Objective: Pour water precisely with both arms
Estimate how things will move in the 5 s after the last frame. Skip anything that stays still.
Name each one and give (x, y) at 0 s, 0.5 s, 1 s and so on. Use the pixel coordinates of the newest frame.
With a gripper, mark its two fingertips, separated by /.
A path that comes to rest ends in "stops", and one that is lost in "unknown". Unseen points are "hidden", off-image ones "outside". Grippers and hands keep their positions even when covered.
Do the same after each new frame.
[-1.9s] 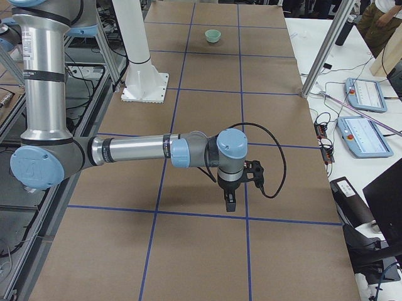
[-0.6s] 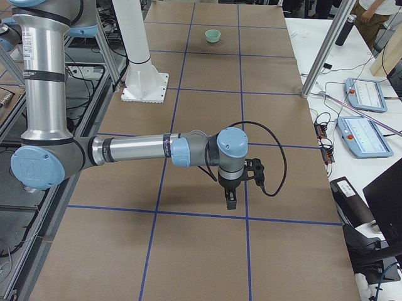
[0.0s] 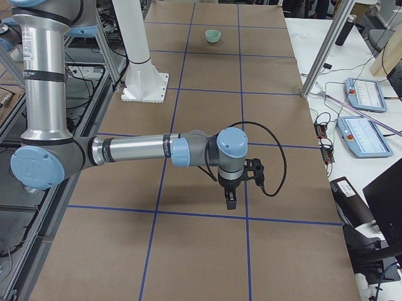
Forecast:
pale green bowl: (213, 36) (213, 36) (213, 36) (213, 36) (213, 36) (213, 36) (214, 36) (221, 39) (227, 45) (231, 62) (230, 71)
robot's left gripper: outside (231, 5)/(228, 10) (224, 16)/(222, 20) (218, 25)/(215, 29) (215, 27)/(213, 32) (215, 29)/(213, 33) (214, 32)/(214, 32) (217, 34)/(217, 34) (229, 38)/(229, 38) (231, 56)/(231, 56) (229, 77)/(229, 77)

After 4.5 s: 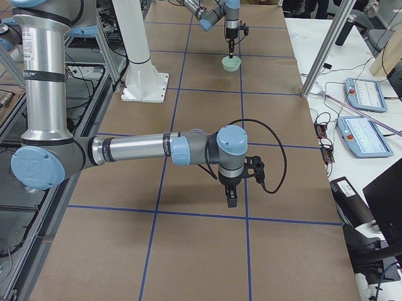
pale green bowl: (231, 63) (230, 71) (229, 79) (229, 87) hidden hidden hidden (229, 87) stops
robot's left gripper: (230, 58)/(230, 58) (229, 78)/(229, 78) (227, 81)/(227, 83) (229, 66)/(229, 73) (235, 43)/(234, 48) (242, 15)/(238, 21) outside/(238, 3) stops
robot's right gripper: (227, 182)/(231, 204) (227, 182)/(231, 203) (227, 181)/(231, 203) (229, 176)/(232, 198) (231, 157)/(232, 176) (228, 128)/(225, 145) (228, 112)/(222, 126) (224, 111)/(217, 123) (218, 121)/(208, 131) (213, 133)/(202, 141) (212, 143)/(200, 149)

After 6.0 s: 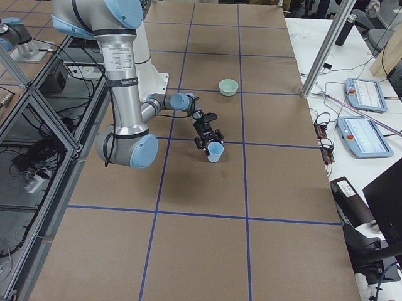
light blue cup: (215, 152) (215, 153) (214, 154) (218, 150) (226, 140) (233, 130) (236, 118) (233, 107) (228, 96) (225, 93) (221, 90)
robot's right gripper: (222, 150)/(209, 155) (222, 152)/(209, 157) (222, 155)/(208, 160) (223, 155)/(213, 160) (233, 146)/(223, 152) (240, 131)/(233, 138) (242, 115)/(239, 124) (238, 107)/(237, 115) (230, 94)/(234, 101) (224, 89)/(230, 96) (221, 85)/(228, 90)

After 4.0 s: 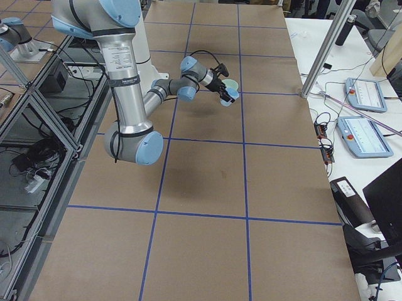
light blue cup: (229, 97) (225, 93) (221, 90) (218, 88) (215, 86) (214, 86) (216, 85) (217, 83) stops
robot's right gripper: (231, 94)/(234, 102) (224, 89)/(230, 96) (221, 85)/(228, 91) (216, 82)/(225, 86) (214, 83)/(223, 87) (213, 85)/(222, 88) (214, 82)/(223, 85) (217, 82)/(226, 84) (218, 83)/(227, 86) (216, 82)/(224, 86) (216, 80)/(225, 84)

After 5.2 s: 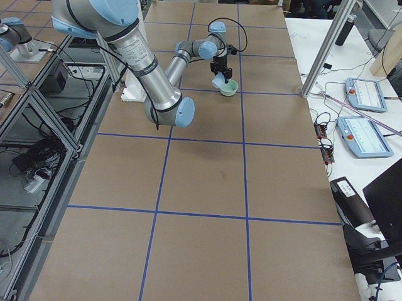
light blue cup: (219, 80) (220, 79) (225, 77) (233, 74) (239, 72) (245, 70) (251, 81) (257, 96) (252, 120) (246, 143) (240, 151)
robot's right gripper: (217, 80)/(226, 83) (218, 78)/(227, 82) (221, 75)/(230, 79) (231, 72)/(239, 76) (237, 67)/(246, 71) (243, 67)/(251, 70) (252, 74)/(257, 81) (260, 92)/(261, 100) (259, 120)/(256, 129) (251, 143)/(246, 152) (243, 156)/(237, 165)

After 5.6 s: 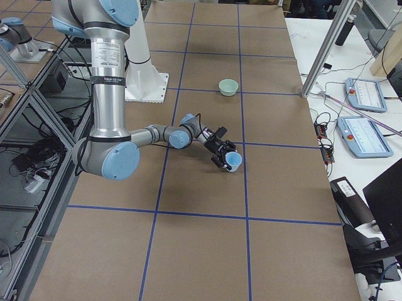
robot's left gripper: outside outside outside outside outside outside/(239, 1) (241, 16)/(240, 21) (233, 44)/(233, 50) (227, 64)/(227, 72) (226, 76)/(226, 83) (226, 81)/(226, 83)
robot's right gripper: (239, 158)/(232, 170) (240, 156)/(233, 167) (242, 151)/(234, 163) (249, 147)/(242, 158) (259, 145)/(256, 157) (267, 157)/(269, 172) (264, 181)/(271, 201) (249, 198)/(257, 221) (246, 202)/(254, 225) stops

